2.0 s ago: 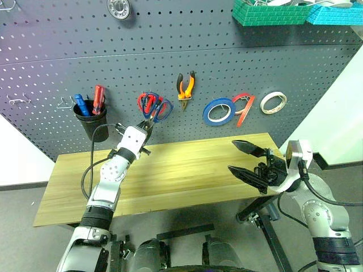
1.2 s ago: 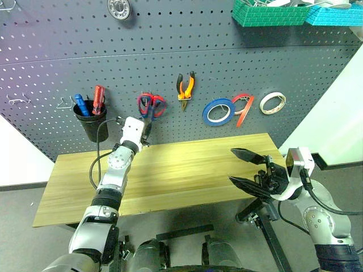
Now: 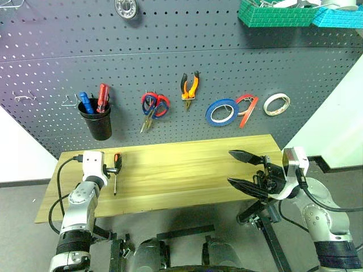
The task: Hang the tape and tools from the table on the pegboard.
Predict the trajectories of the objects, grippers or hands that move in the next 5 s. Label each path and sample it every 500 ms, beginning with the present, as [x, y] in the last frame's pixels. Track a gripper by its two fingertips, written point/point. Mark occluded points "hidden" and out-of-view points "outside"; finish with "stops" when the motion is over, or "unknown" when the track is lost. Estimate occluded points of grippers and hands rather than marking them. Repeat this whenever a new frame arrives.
blue-handled scissors: [153, 111] [155, 103] [154, 96] [150, 92] [149, 92] [146, 93] [154, 99] [156, 106] [153, 110] stops
orange and black screwdriver: [117, 171] [115, 163] [112, 159] [111, 157] [112, 158] [116, 158] [121, 154] [121, 134] [104, 101] [88, 69] [75, 48]
left gripper: [99, 155]/[121, 155] [95, 151]/[118, 152] [99, 150]/[119, 153] [103, 149]/[116, 150] [109, 150]/[116, 151] [115, 151]/[121, 152] [120, 148]/[126, 150] [119, 128]/[126, 130] [100, 99]/[109, 101] [83, 66]/[94, 70] [69, 45]/[82, 50]
right gripper: [227, 179]/[229, 151] [233, 194]/[233, 165] [243, 201]/[244, 171] [263, 203]/[261, 175] [259, 199]/[258, 171] [253, 190]/[254, 163] [249, 173]/[251, 149] [242, 164]/[245, 141] [230, 166]/[233, 139] [237, 168]/[237, 143] [240, 167]/[240, 144]

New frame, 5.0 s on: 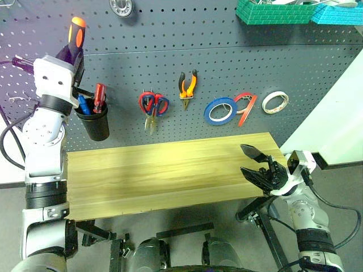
orange and black screwdriver: [75, 48] [83, 55] [86, 73] [82, 95] [88, 103] hidden hidden [102, 110] [102, 111] [104, 112] [105, 112]
left gripper: [69, 45]/[82, 50] [78, 52]/[90, 56] [81, 70]/[91, 74] [77, 95]/[87, 96] [66, 98]/[92, 103] [86, 94]/[114, 102] [106, 89]/[135, 102] [143, 114]/[167, 128] [125, 144]/[148, 152] [102, 165]/[126, 167] [108, 174]/[132, 175]
right gripper: [240, 167]/[240, 144] [237, 165]/[238, 142] [233, 159]/[236, 136] [235, 159]/[236, 136] [235, 163]/[237, 139] [234, 161]/[236, 139] [232, 160]/[235, 138] [222, 146]/[233, 131] [227, 155]/[249, 150] [236, 167]/[260, 167] [232, 170]/[255, 168]

